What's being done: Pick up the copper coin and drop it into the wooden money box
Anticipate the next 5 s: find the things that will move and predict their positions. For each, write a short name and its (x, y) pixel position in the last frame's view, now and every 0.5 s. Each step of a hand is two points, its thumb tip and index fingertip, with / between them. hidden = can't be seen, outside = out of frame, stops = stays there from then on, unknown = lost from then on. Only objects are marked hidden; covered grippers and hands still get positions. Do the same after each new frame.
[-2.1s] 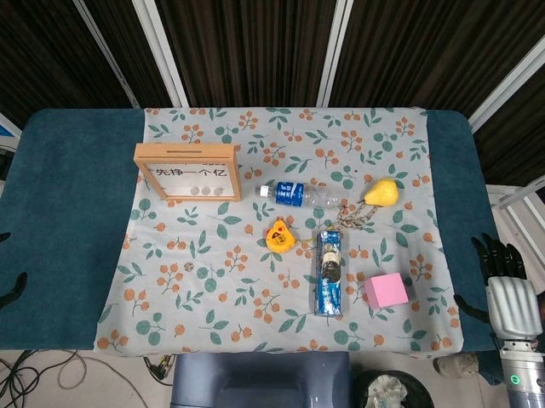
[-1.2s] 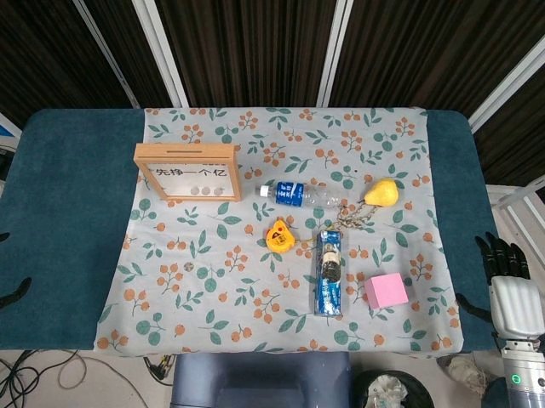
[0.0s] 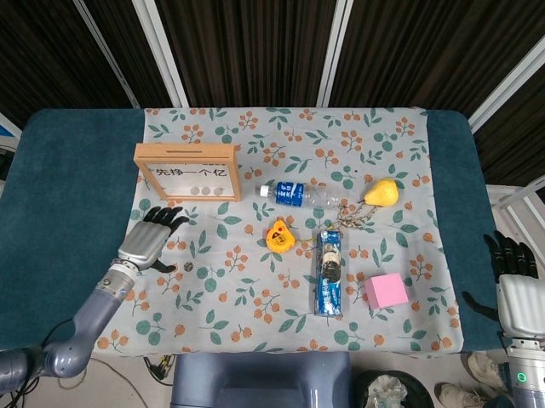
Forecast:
left robot hand: (175, 268)/(188, 219) (186, 269)/(198, 229) (185, 269)/(196, 232) (188, 269)/(199, 233) (190, 269)/(202, 236) (190, 269)/(200, 237) (189, 269)/(197, 240) (188, 270)/(196, 245) (189, 270)/(195, 252) (189, 269)/(193, 258) (190, 267)/(191, 262)
right robot hand: (463, 292)/(485, 235) (468, 291)/(493, 233) (470, 291)/(497, 234) stops

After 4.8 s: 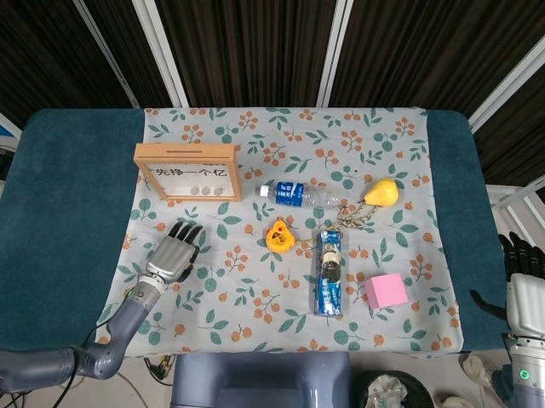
copper coin: (189, 265) (189, 265) (188, 262) (190, 256) (209, 240) (218, 203) (203, 149) (191, 132) (183, 138) (181, 143) (181, 147)
left robot hand: (190, 268)/(192, 262) (189, 267)/(190, 261) (188, 264)/(189, 259) (189, 258)/(191, 254) (208, 242)/(210, 237) (217, 205)/(219, 200) (203, 152)/(204, 147) (191, 135)/(192, 130) (184, 140)/(184, 135) (181, 145)/(182, 140) (181, 149)/(181, 144)
right robot hand: (472, 291)/(500, 235) (470, 291)/(499, 235) (469, 291)/(497, 235) (468, 290)/(497, 235) (470, 290)/(499, 235) (471, 290)/(500, 235) (478, 289)/(505, 235) (486, 287)/(513, 235) (487, 287)/(514, 235) (489, 287)/(517, 235) (492, 287)/(520, 235)

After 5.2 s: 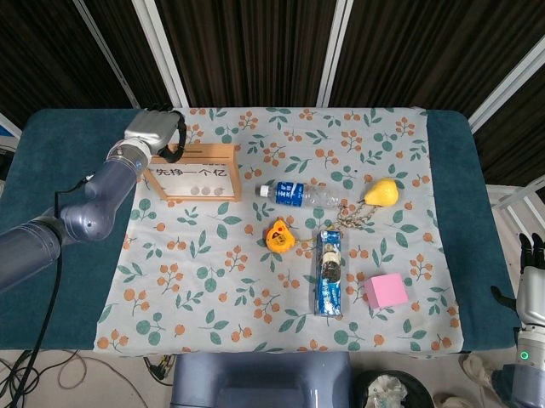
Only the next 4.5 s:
copper coin: (181, 148) (181, 147) (183, 149) (184, 151) (184, 152) (185, 153) (195, 172) (207, 190) stops
left robot hand: (181, 150)/(181, 145) (181, 149)/(182, 145) (184, 150)/(184, 146) (185, 153)/(185, 148) (186, 154)/(185, 149) (186, 155)/(186, 151) (187, 157)/(188, 148) (186, 151)/(192, 124) (156, 161)/(164, 118) (111, 212)/(118, 167)
right robot hand: (492, 287)/(520, 235) (493, 287)/(522, 235) (494, 286)/(523, 235) (495, 287)/(525, 235) (498, 286)/(529, 235) (501, 286)/(534, 234) (502, 286)/(536, 234) (501, 286)/(535, 234) (488, 285)/(517, 232) (470, 286)/(493, 230)

